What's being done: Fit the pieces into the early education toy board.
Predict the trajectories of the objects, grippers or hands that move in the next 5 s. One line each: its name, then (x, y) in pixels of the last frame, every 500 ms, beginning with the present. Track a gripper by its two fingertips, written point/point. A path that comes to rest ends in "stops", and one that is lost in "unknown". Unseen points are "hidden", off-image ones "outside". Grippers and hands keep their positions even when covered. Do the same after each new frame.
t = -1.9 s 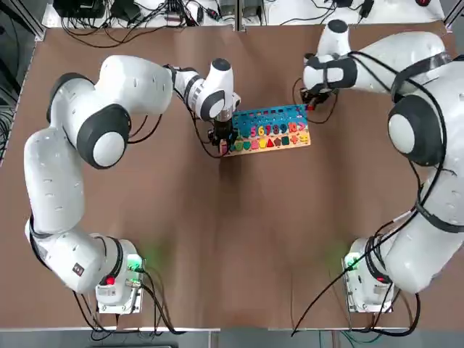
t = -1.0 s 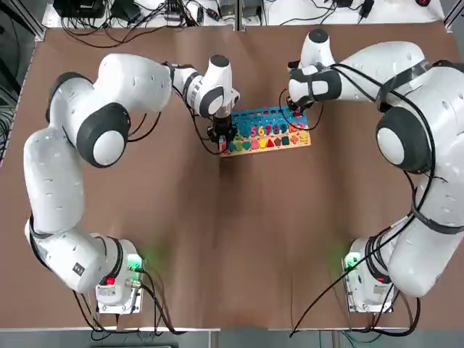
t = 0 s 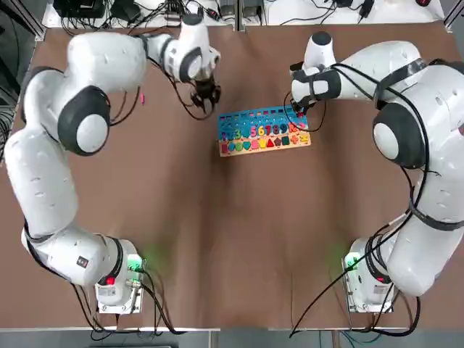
pink number 1 piece: (142, 99) (142, 99) (142, 99) (142, 99) (142, 99) (142, 99) (142, 99) (142, 99) (143, 98) (163, 101) (198, 120)
left gripper: (204, 111)/(214, 109) (181, 105)/(190, 104) (157, 100)/(166, 98) (134, 94)/(143, 93) (137, 102)/(146, 100) (138, 103)/(146, 101) (138, 102)/(146, 101) (139, 102)/(144, 100) (141, 100)/(145, 98) (161, 103)/(165, 101) (195, 122)/(200, 121)

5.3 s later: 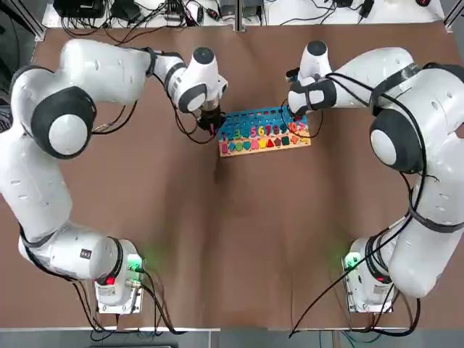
pink number 1 piece: (215, 131) (223, 130) (224, 133) stops
left gripper: (212, 133)/(217, 132) (221, 131)/(225, 130) (222, 135)/(226, 134) stops

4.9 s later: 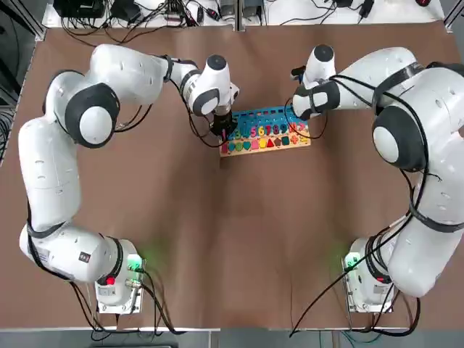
left gripper: (222, 137)/(227, 136) (221, 136)/(226, 135) (221, 135)/(226, 134) (220, 135)/(227, 134) (219, 135)/(227, 134) (218, 132)/(227, 131) (217, 126)/(226, 125) (216, 120)/(226, 119) (183, 70)/(200, 69) (157, 30)/(179, 29) outside
right gripper: (297, 117)/(304, 116) (297, 122)/(304, 121) (297, 122)/(304, 121) (296, 122)/(305, 121) (295, 122)/(306, 122) (297, 119)/(310, 118) (299, 114)/(316, 112) (302, 109)/(322, 106) (310, 99)/(331, 96) (321, 85)/(344, 84) (348, 64)/(373, 62)

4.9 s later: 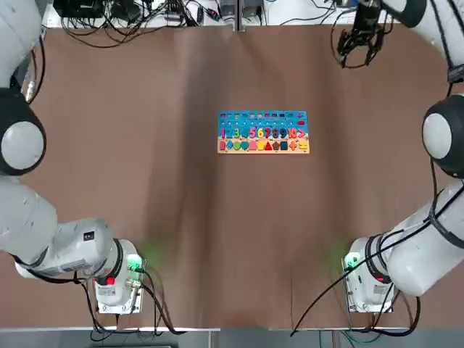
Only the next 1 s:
right gripper: (343, 67)/(367, 65) (370, 51)/(397, 53) (388, 37)/(416, 42)

